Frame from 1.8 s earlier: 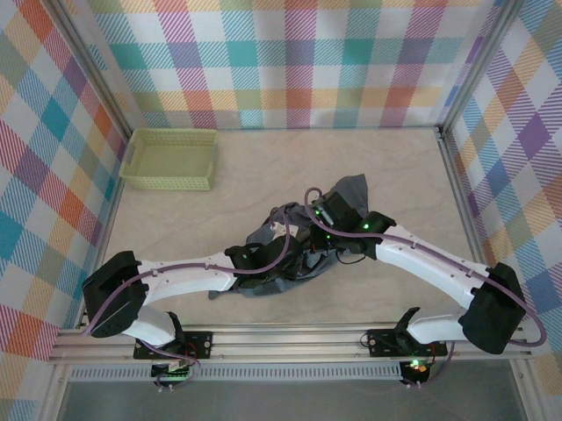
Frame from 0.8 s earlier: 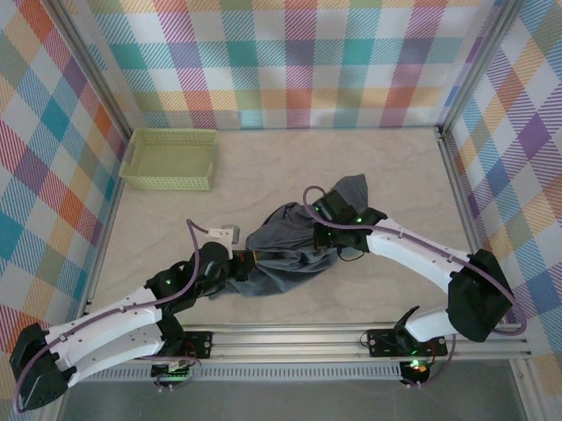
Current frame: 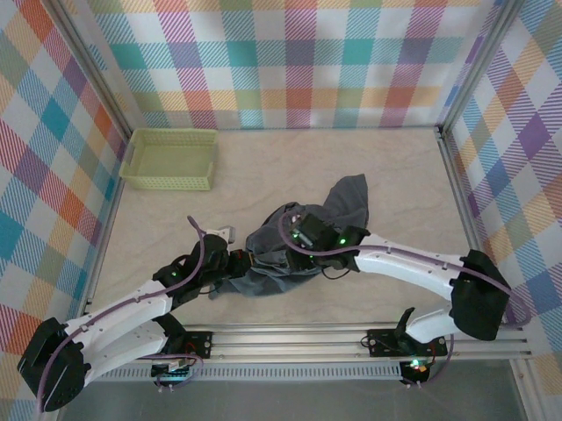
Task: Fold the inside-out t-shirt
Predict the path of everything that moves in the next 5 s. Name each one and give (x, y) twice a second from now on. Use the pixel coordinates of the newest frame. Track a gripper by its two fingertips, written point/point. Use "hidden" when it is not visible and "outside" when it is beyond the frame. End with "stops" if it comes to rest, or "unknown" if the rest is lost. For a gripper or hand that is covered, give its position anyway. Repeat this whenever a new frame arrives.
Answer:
robot's left gripper: (249, 258)/(250, 258) (250, 254)/(250, 254) (234, 245)/(234, 245) (223, 252)/(236, 250) (267, 257)/(278, 256) (275, 266)/(283, 264) (274, 257)/(281, 254) (277, 254)/(284, 252) (285, 250)/(292, 249) (283, 252)/(283, 251) (261, 229)/(261, 229)
robot's right gripper: (293, 258)/(309, 252) (294, 262)/(304, 257) (312, 251)/(312, 251) (312, 253)/(312, 252) (301, 255)/(302, 254) (300, 253)/(301, 253) (305, 260)/(306, 259) (304, 265)/(304, 264) (300, 271)/(301, 271) (308, 270)/(308, 269) (305, 251)/(307, 250)

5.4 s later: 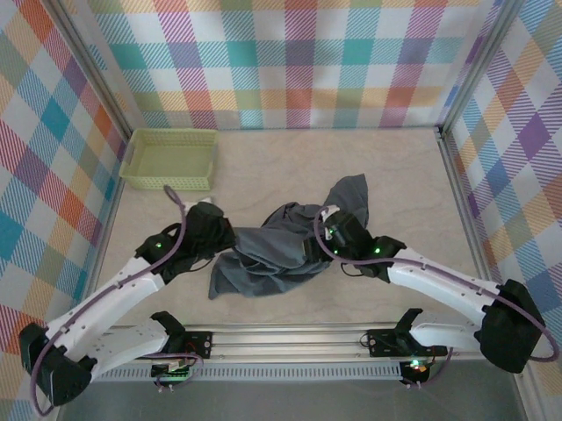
gray t-shirt: (292, 241) (292, 242) (280, 226) (272, 214) (282, 228) (290, 238) stops
robot's left gripper: (229, 231)/(230, 230) (208, 249)/(208, 249) (204, 233)/(205, 233) (205, 175)/(205, 175) (254, 219)/(255, 219) (231, 210)/(232, 210) (233, 218)/(233, 217) (268, 213)/(272, 212) (252, 233)/(265, 230) (259, 245)/(267, 242) (266, 236)/(267, 236)
robot's right gripper: (307, 244)/(323, 239) (303, 243)/(321, 240) (306, 224)/(307, 224) (345, 163)/(345, 163) (324, 224)/(343, 219) (280, 255)/(298, 241) (283, 250)/(286, 247) (322, 229)/(323, 228) (323, 247)/(324, 247) stops

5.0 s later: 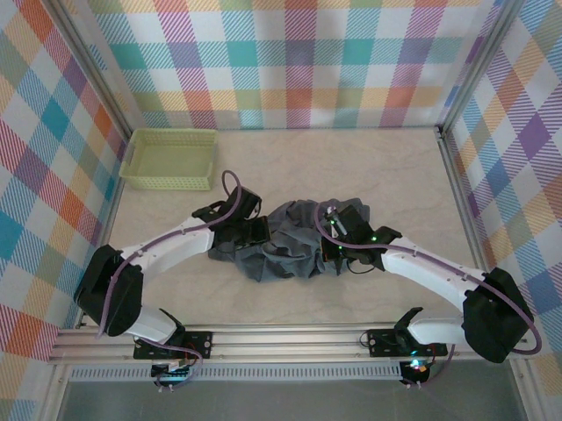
robot's left gripper: (267, 237)/(268, 237) (259, 244)/(270, 241) (266, 243)/(267, 243) (255, 219)/(256, 219) (276, 218)/(277, 218) (273, 225)/(273, 225) (265, 226)/(266, 226) (272, 231)/(273, 231) (278, 244)/(278, 244) stops
robot's right gripper: (325, 246)/(326, 245) (326, 246)/(326, 245) (325, 246)/(326, 245) (338, 237)/(339, 237) (318, 236)/(337, 232) (300, 224)/(312, 220) (327, 213)/(328, 213) (346, 243)/(350, 243) (320, 236)/(337, 233) (326, 233)/(328, 233) (342, 227)/(343, 227)

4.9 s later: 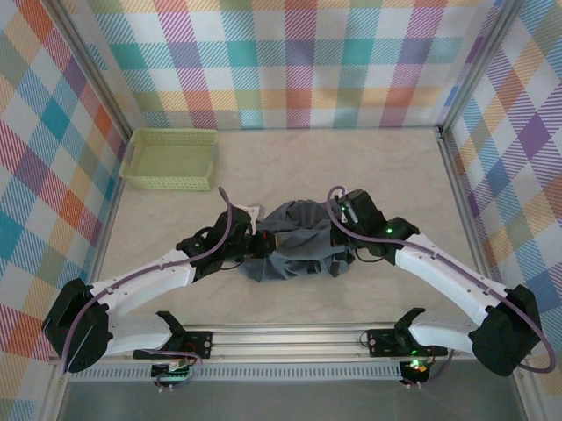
gray t-shirt: (294, 239) (295, 239) (294, 239) (293, 239) (292, 239) (294, 238) (296, 236) (297, 236) (298, 235) (305, 220) (313, 200)
robot's left gripper: (276, 241)/(276, 241) (277, 240)/(278, 240) (281, 223)/(283, 222) (251, 236)/(267, 232) (194, 259)/(211, 247) (202, 262)/(207, 259) (219, 228)/(220, 227) (217, 233)/(229, 227) (234, 232)/(242, 229) (232, 180)/(233, 180) (182, 116)/(183, 116)
robot's right gripper: (336, 226)/(336, 226) (347, 231)/(348, 231) (344, 224)/(345, 224) (343, 229)/(358, 230) (282, 235)/(306, 224) (296, 236)/(296, 236) (336, 204)/(337, 204) (357, 210)/(357, 210) (365, 218)/(365, 219) (387, 179)/(388, 180) (437, 124)/(438, 124)

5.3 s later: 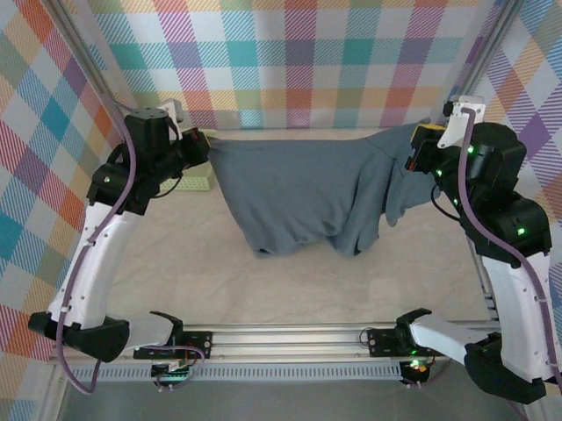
gray t-shirt: (318, 189) (323, 195) (307, 224) (313, 244) (314, 239) (315, 235) (315, 225) (314, 210) stops
robot's left gripper: (202, 139)/(202, 139) (166, 159)/(166, 159) (184, 126)/(185, 126) (227, 154)/(241, 149) (226, 178)/(246, 173) (240, 219)/(257, 214) (240, 185)/(255, 178) (220, 187)/(239, 180) (205, 265)/(220, 258) (214, 269)/(223, 265) (215, 267)/(216, 266)
robot's right gripper: (423, 126)/(424, 126) (481, 151)/(482, 150) (453, 92)/(454, 92) (358, 117)/(376, 116) (361, 160)/(388, 163) (362, 208)/(384, 218) (356, 159)/(375, 170) (361, 166)/(384, 177) (367, 238)/(390, 249) (355, 255)/(379, 264) (365, 265)/(389, 274)

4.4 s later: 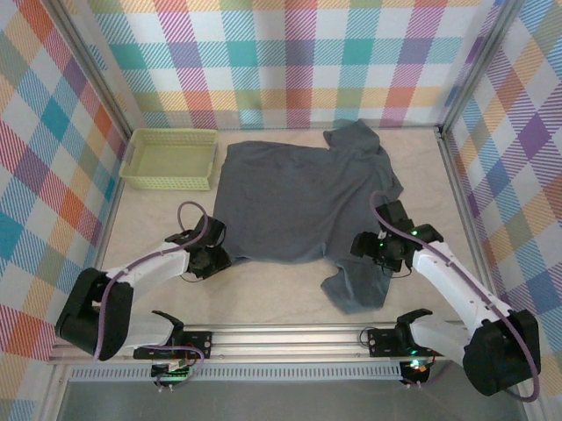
gray t-shirt: (314, 207) (314, 207) (314, 207) (313, 202) (311, 195) (311, 192) (311, 192) (311, 192) (309, 191) stops
robot's left gripper: (215, 269)/(225, 264) (215, 267)/(216, 267) (213, 255)/(213, 255) (199, 245)/(200, 244) (205, 229)/(206, 229) (207, 231)/(207, 231) (207, 231)/(208, 231) (206, 225)/(207, 225) (205, 232)/(206, 232) (208, 236)/(208, 235) (208, 236)/(209, 236)
robot's right gripper: (357, 251)/(381, 260) (366, 264)/(390, 273) (371, 264)/(375, 266) (381, 225)/(382, 225) (361, 201)/(378, 205) (340, 247)/(357, 247) (342, 259)/(349, 259) (362, 247)/(363, 247) (321, 225)/(322, 225) (304, 199)/(320, 196) (336, 244)/(347, 244)

